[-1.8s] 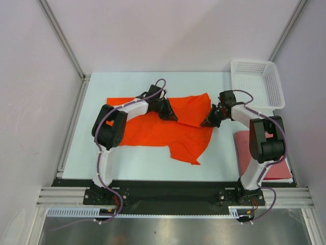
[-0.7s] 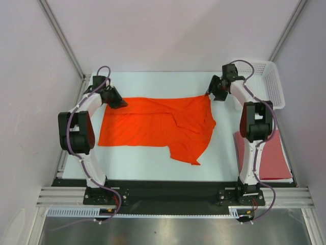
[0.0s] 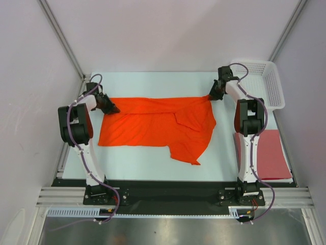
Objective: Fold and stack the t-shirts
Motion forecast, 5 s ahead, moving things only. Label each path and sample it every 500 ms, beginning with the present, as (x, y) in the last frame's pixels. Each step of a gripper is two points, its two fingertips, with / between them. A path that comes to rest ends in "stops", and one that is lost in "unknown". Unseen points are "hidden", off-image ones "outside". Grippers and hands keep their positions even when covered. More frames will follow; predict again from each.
robot's left gripper: (119, 112)/(119, 111) (111, 110)/(113, 109) (101, 145)/(103, 143) (102, 148)/(104, 146) (108, 144)/(109, 143) (107, 144)/(108, 142) (107, 141)/(109, 139) (109, 139)/(110, 138) (110, 138)/(111, 137) stops
robot's right gripper: (210, 100)/(210, 100) (214, 99)/(223, 102) (198, 120)/(209, 121) (197, 154)/(205, 157) (178, 153)/(178, 153) (160, 157)/(160, 157) (175, 146)/(180, 145) (199, 138)/(199, 138) (210, 128)/(210, 128) (203, 129)/(208, 130) (190, 158)/(196, 159)

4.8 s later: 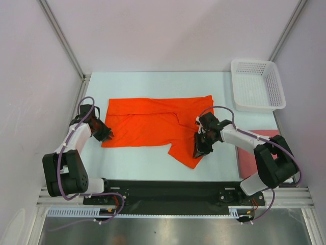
orange t-shirt: (165, 126) (165, 126) (165, 126) (165, 126) (165, 126) (163, 124) (161, 123) (160, 120) (160, 116) stops
robot's left gripper: (111, 138)/(113, 136) (105, 146)/(109, 139) (102, 149)/(105, 144) (102, 147)/(103, 144) (103, 145)/(103, 145) (103, 145)/(103, 145) (104, 146)/(104, 146) (103, 134)/(103, 134) (102, 126)/(102, 126) (105, 118)/(105, 118) (106, 115)/(106, 115)
robot's right gripper: (193, 157)/(195, 157) (190, 158)/(200, 163) (195, 164)/(202, 173) (189, 164)/(196, 173) (191, 164)/(194, 171) (196, 165)/(196, 165) (200, 134)/(200, 134) (197, 112)/(197, 112) (197, 100)/(197, 100) (197, 97)/(197, 97) (196, 93)/(196, 93)

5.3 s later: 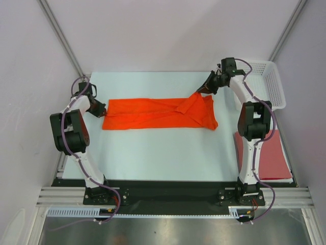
robot's left gripper: (106, 114)/(106, 114) (106, 113)/(106, 113) (106, 114)/(106, 114) (106, 113)/(106, 113) (100, 111)/(104, 107) (113, 117)/(116, 114) (115, 122)/(118, 120) (114, 122)/(117, 120) (114, 122)/(117, 120) (113, 121)/(116, 119) (111, 123)/(114, 121)
robot's right gripper: (198, 92)/(198, 92) (196, 91)/(196, 91) (192, 91)/(192, 91) (190, 90)/(190, 90) (199, 91)/(204, 95) (199, 113)/(205, 116) (208, 122)/(216, 123) (211, 122)/(215, 122) (217, 127)/(217, 127) (211, 123)/(212, 124) (215, 127)/(216, 127)

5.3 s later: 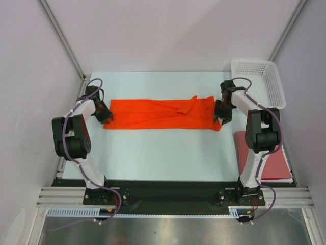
robot's left gripper: (110, 122)/(113, 120) (135, 116)/(139, 113) (145, 121)/(149, 119) (147, 121)/(151, 119) (170, 117)/(174, 114) (184, 114)/(188, 111) (182, 117)/(186, 113) (183, 116)/(186, 114) (184, 115)/(186, 113) (184, 113)/(185, 112) (185, 112)/(185, 112)
robot's right gripper: (215, 122)/(221, 124) (199, 91)/(205, 95) (193, 94)/(197, 97) (195, 99)/(195, 99) (196, 95)/(196, 95) (197, 96)/(197, 96) (196, 93)/(197, 95) (195, 94)/(198, 98) (195, 96)/(198, 99) (194, 95)/(198, 99) (196, 96)/(196, 96)

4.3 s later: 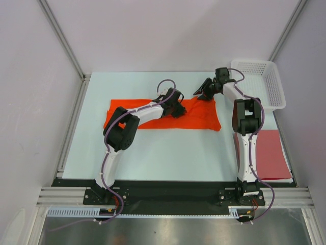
robot's left gripper: (184, 114)/(186, 112) (184, 112)/(184, 112) (181, 113)/(181, 113) (181, 113)/(181, 113) (180, 120)/(180, 120) (180, 124)/(180, 123) (180, 114)/(182, 113) (179, 119)/(181, 119) (151, 106)/(155, 104) (125, 128)/(129, 126) (122, 130)/(126, 127)
robot's right gripper: (194, 95)/(198, 98) (195, 96)/(196, 97) (198, 96)/(198, 96) (201, 105)/(201, 105) (203, 108)/(203, 108) (205, 112)/(207, 114) (200, 103)/(204, 105) (198, 106)/(201, 108) (206, 104)/(216, 111) (205, 126)/(213, 137) (206, 121)/(211, 130)

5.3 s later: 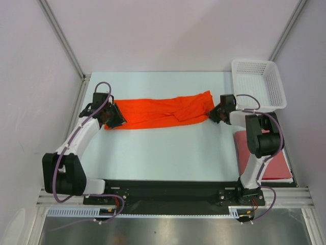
orange t-shirt: (161, 112) (166, 105) (166, 104) (166, 104) (166, 104) (168, 108) (173, 115) (174, 122) (174, 125) (177, 125) (180, 122)
robot's left gripper: (122, 124)/(126, 122) (126, 127)/(130, 124) (124, 138)/(131, 134) (122, 142)/(129, 135) (123, 141)/(128, 133) (127, 137)/(127, 137) (151, 164)/(151, 164) (169, 170)/(169, 170) (170, 174)/(170, 174) (177, 174)/(177, 174) (191, 171)/(195, 171)
robot's right gripper: (207, 114)/(208, 116) (210, 88)/(212, 91) (206, 90)/(215, 96) (193, 120)/(204, 124) (201, 121)/(212, 126) (206, 126)/(216, 132) (201, 129)/(211, 136) (201, 102)/(210, 108) (203, 91)/(208, 95) (202, 84)/(202, 84) (198, 77)/(201, 80)

